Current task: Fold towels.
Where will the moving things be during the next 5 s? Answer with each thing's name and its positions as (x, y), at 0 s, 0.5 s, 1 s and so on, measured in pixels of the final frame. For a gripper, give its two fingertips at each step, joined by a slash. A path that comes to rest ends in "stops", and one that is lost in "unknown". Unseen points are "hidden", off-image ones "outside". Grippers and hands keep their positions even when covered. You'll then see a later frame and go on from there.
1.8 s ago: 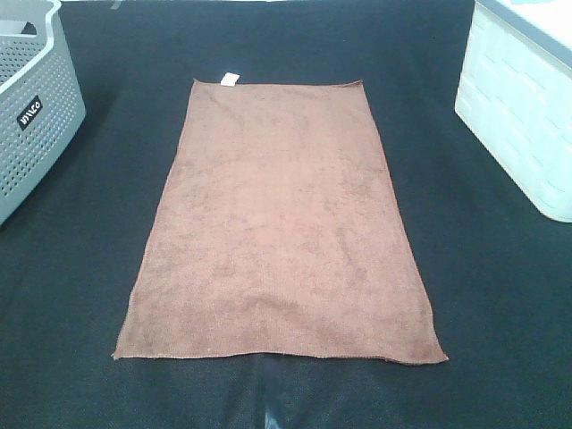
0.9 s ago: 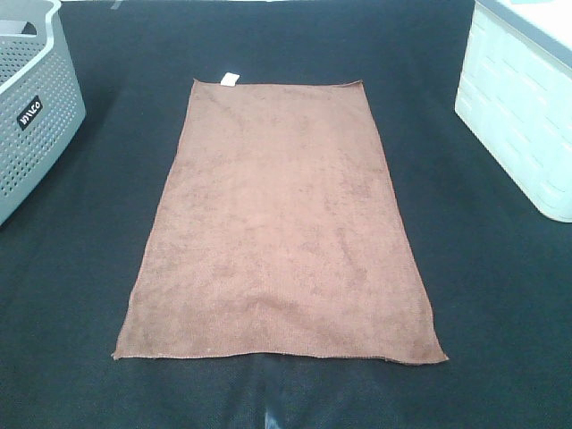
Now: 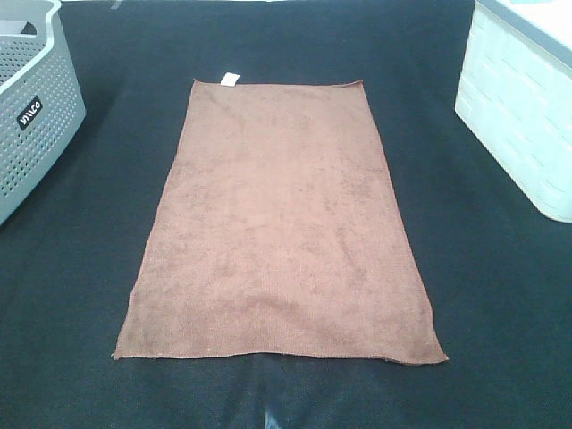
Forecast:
left gripper: outside outside outside outside outside outside outside (117, 279)/(78, 305) (142, 292)/(103, 314) (161, 299)/(142, 312) (173, 306)/(169, 312)
right gripper: outside outside outside outside outside outside outside (428, 298)/(492, 323) (389, 313)/(439, 332) (394, 312)/(418, 325) (397, 313)/(402, 321)

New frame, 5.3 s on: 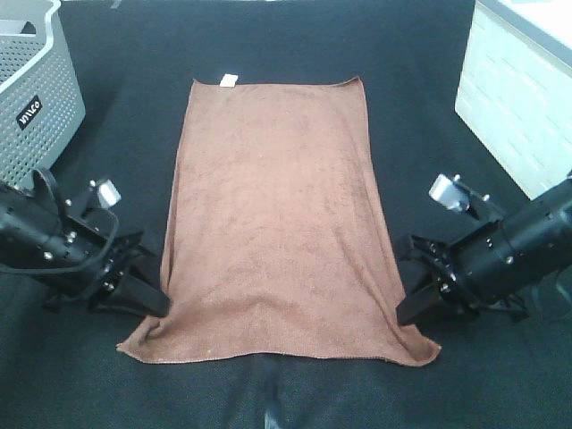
brown towel: (279, 231) (270, 266) (269, 280) (265, 224) (264, 192) (264, 172) (265, 154) (265, 154) (265, 163) stops
left gripper: (169, 309)/(164, 315) (123, 350)/(117, 360) (103, 384)/(96, 397) (137, 268)/(132, 276) (157, 174)/(153, 179) (180, 113)/(176, 118) (185, 94)/(181, 99) (186, 99)/(177, 104) (198, 109)/(161, 114) (186, 132)/(143, 145) (170, 164)/(122, 178)
right gripper: (397, 316)/(402, 324) (428, 336)/(434, 347) (439, 366)/(446, 378) (399, 234)/(404, 241) (367, 145)/(373, 150) (356, 109)/(362, 113) (357, 95)/(362, 99) (350, 95)/(360, 101) (343, 103)/(380, 109) (345, 126)/(384, 137) (360, 135)/(401, 148)

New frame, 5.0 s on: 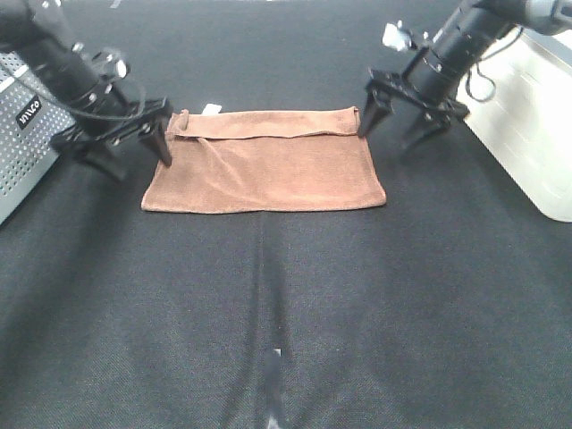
brown towel: (265, 163) (265, 163) (265, 163) (265, 162) (263, 169) (260, 205) (257, 227) (252, 194) stops
left gripper: (170, 164)/(122, 178) (159, 183)/(110, 199) (175, 186)/(130, 205) (174, 196)/(166, 201) (152, 204)/(147, 207) (129, 250)/(124, 254) (122, 267)/(117, 272) (132, 179)/(127, 182) (144, 165)/(137, 169) (155, 174)/(116, 185) (163, 181)/(121, 191)
right gripper: (360, 135)/(401, 148) (357, 176)/(399, 190) (350, 178)/(390, 195) (349, 191)/(356, 196) (364, 197)/(369, 201) (378, 235)/(383, 239) (380, 256)/(385, 261) (362, 174)/(368, 178) (353, 167)/(361, 171) (345, 173)/(380, 187) (346, 166)/(389, 180)

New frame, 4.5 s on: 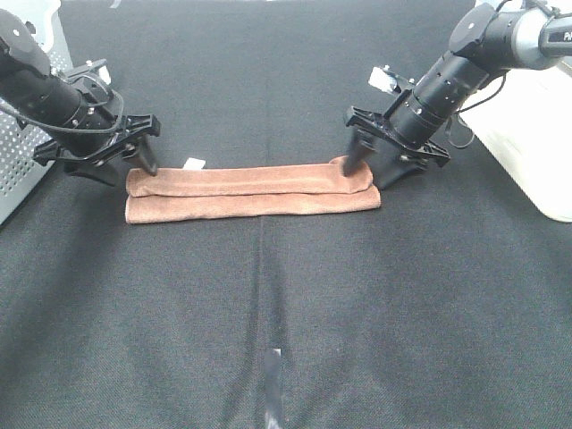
brown towel: (253, 191) (253, 191) (253, 191) (253, 190) (238, 184) (230, 175) (253, 174) (266, 179) (268, 181) stops
left gripper: (155, 173)/(115, 184) (162, 180)/(120, 190) (170, 187)/(125, 196) (170, 191)/(139, 198) (145, 174)/(140, 178) (162, 136)/(157, 140) (246, 118)/(230, 126) (322, 119)/(281, 137) (264, 65)/(222, 86) (220, 42)/(181, 63) (210, 49)/(170, 69)
right gripper: (345, 173)/(380, 188) (346, 166)/(388, 181) (348, 159)/(396, 174) (349, 156)/(400, 170) (349, 156)/(399, 170) (349, 158)/(400, 171) (349, 161)/(401, 175) (349, 164)/(401, 178) (310, 124)/(355, 150) (276, 118)/(317, 151) (252, 141)/(291, 175)

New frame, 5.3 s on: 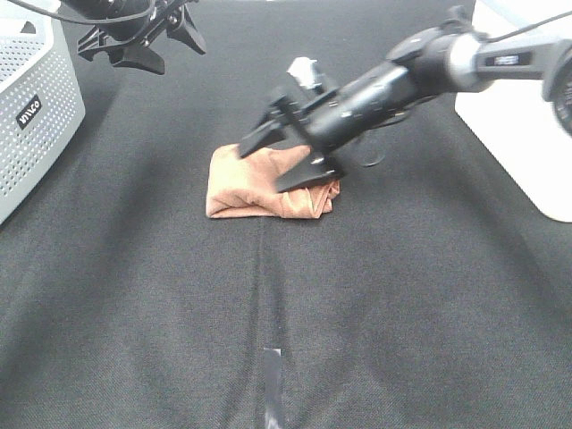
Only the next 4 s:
left gripper: (204, 53)/(164, 72) (202, 53)/(161, 73) (179, 49)/(134, 62) outside outside outside outside outside outside
right gripper: (240, 154)/(277, 189) (289, 134)/(326, 166) (320, 86)/(360, 115) (371, 58)/(425, 73) outside outside outside outside outside

